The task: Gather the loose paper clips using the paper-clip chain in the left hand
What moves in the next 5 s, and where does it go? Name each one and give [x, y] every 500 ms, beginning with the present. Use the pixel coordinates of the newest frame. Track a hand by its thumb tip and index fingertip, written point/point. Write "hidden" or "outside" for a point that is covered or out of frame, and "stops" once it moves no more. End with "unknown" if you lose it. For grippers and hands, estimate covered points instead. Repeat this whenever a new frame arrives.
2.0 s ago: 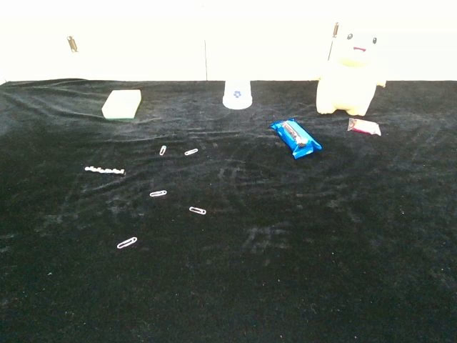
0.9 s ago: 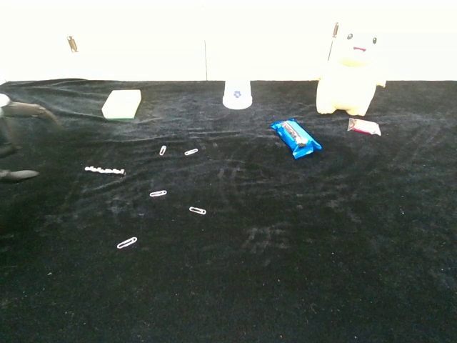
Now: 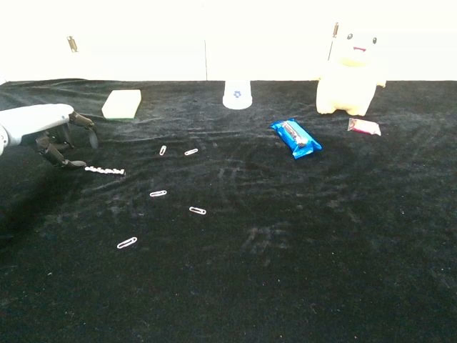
silver paper-clip chain: [105, 170] [105, 170] [105, 170] [105, 170] [104, 169] [103, 162] [106, 160] [128, 170] [144, 179] [148, 184] [156, 192]
left robot hand: [86, 164]/[96, 149] [94, 171]/[102, 159] [98, 174]/[103, 166] [99, 175]/[103, 169] [100, 173]/[100, 168] [99, 165]/[98, 160] [102, 164]/[101, 157] [123, 174]/[121, 167] [139, 183]/[138, 177] [144, 188]/[143, 182] [151, 197]/[150, 190]

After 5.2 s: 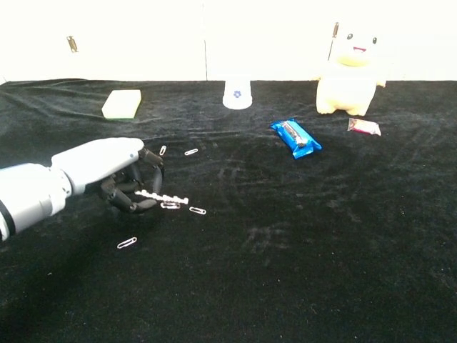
silver paper-clip chain: [162, 197] [168, 203] [177, 204] [156, 205] [123, 215] [107, 224] [106, 234] [114, 212] [125, 171] [136, 143] [152, 147]
silver paper clip: [170, 206] [176, 212] [183, 212] [164, 214] [132, 223] [116, 232] [115, 242] [122, 220] [132, 179] [142, 150] [158, 152]
silver paper clip: [198, 211] [198, 211] [201, 205] [183, 205] [152, 213] [137, 221] [136, 230] [142, 208] [151, 168] [158, 141] [172, 145]
silver paper clip: [127, 243] [127, 243] [127, 243] [127, 243] [127, 243] [127, 243] [129, 242] [136, 216] [145, 175] [153, 146] [168, 150]
left robot hand: [156, 202]/[156, 195] [163, 207]/[162, 201] [171, 208]/[170, 201] [151, 209]/[150, 202] [118, 220]/[117, 212] [102, 230]/[101, 221] [100, 239]/[100, 230] [108, 217]/[107, 209] [119, 175]/[118, 168] [131, 147]/[129, 141] [148, 150]/[146, 145]

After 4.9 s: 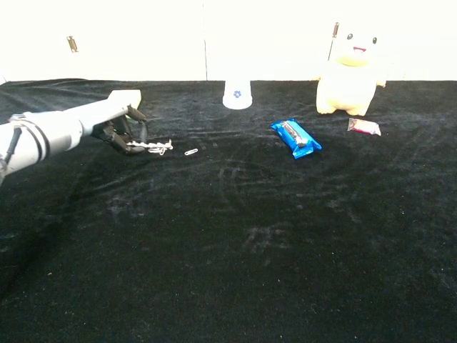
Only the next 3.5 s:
silver paper-clip chain: [150, 145] [161, 154] [156, 149] [149, 145] [139, 136] [117, 129] [73, 141] [51, 165]
silver paper clip: [156, 151] [166, 159] [161, 154] [155, 151] [146, 142] [124, 136] [81, 147] [59, 172]
silver paper clip: [170, 144] [181, 152] [175, 147] [169, 144] [161, 134] [140, 127] [99, 137] [73, 166]
silver paper clip: [166, 148] [176, 156] [171, 152] [164, 148] [156, 139] [135, 133] [94, 143] [69, 171]
silver paper clip: [163, 150] [163, 150] [163, 150] [159, 149] [154, 145] [133, 138] [93, 150] [67, 174]
left robot hand: [146, 149]/[144, 143] [156, 156]/[155, 152] [151, 152]/[149, 147] [145, 148]/[143, 144] [135, 140]/[133, 134] [112, 133]/[110, 127] [68, 146]/[66, 138] [44, 164]/[45, 150]

